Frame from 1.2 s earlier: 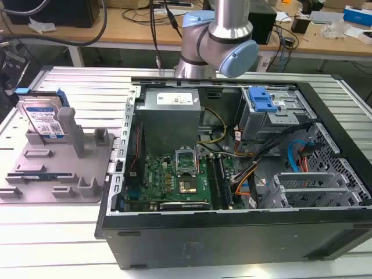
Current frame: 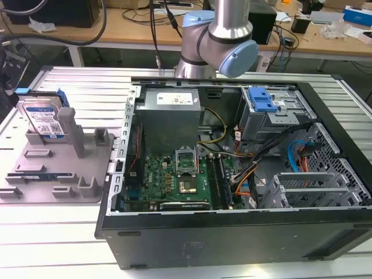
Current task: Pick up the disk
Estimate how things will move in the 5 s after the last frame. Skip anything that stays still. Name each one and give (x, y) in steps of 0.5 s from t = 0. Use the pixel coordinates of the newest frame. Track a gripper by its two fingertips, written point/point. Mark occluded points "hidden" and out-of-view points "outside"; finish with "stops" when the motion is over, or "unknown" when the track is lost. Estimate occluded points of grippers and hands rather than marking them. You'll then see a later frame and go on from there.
black robot gripper: (16, 106)/(0, 112) (18, 105)/(0, 110) (20, 104)/(0, 109) (22, 103)/(0, 108) (24, 102)/(0, 107) stops

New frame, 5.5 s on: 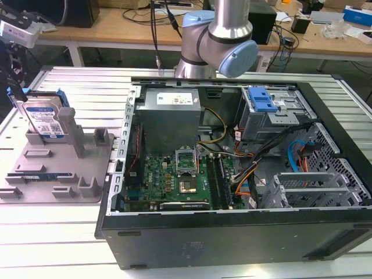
black robot gripper: (26, 101)/(1, 117) (26, 101)/(5, 118) (26, 101)/(8, 118) (28, 98)/(10, 115) (30, 96)/(13, 112) (29, 91)/(13, 106) (28, 85)/(12, 100) (27, 82)/(11, 96) (27, 83)/(12, 96) (29, 86)/(15, 99) (31, 88)/(17, 101)

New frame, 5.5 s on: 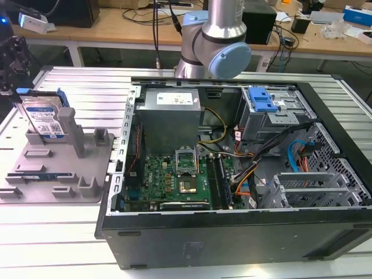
black robot gripper: (33, 90)/(19, 103) (33, 91)/(20, 105) (34, 92)/(21, 106) (35, 93)/(22, 107) (35, 94)/(23, 108) (35, 95)/(23, 108) (35, 96)/(24, 109) (35, 97)/(24, 110) (35, 98)/(24, 111) (32, 101)/(25, 110) (31, 102)/(26, 110)

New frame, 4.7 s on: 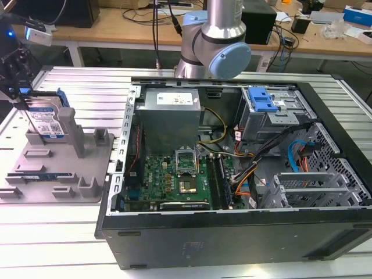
hard disk in blue caddy: (43, 116) (43, 116) (43, 116) (43, 116) (43, 116) (43, 116) (43, 116) (42, 113) (40, 110) (39, 107) (37, 104)
black robot gripper: (31, 102)/(26, 110) (31, 102)/(26, 110) (31, 102)/(26, 110) (31, 102)/(26, 110) (31, 102)/(26, 109) (31, 102)/(27, 109) (31, 102)/(27, 109) (30, 98)/(25, 106) (28, 94)/(23, 102) (26, 90)/(21, 98) (24, 86)/(19, 94)

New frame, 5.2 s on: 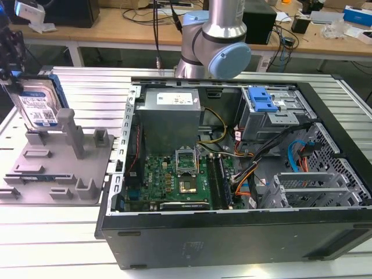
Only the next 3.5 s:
hard disk in blue caddy: (37, 102) (33, 93) (28, 82) (24, 72) (19, 60) (14, 47) stops
black robot gripper: (23, 85)/(18, 93) (18, 74)/(12, 82) (11, 61)/(6, 69) (4, 48)/(1, 57) outside outside outside outside

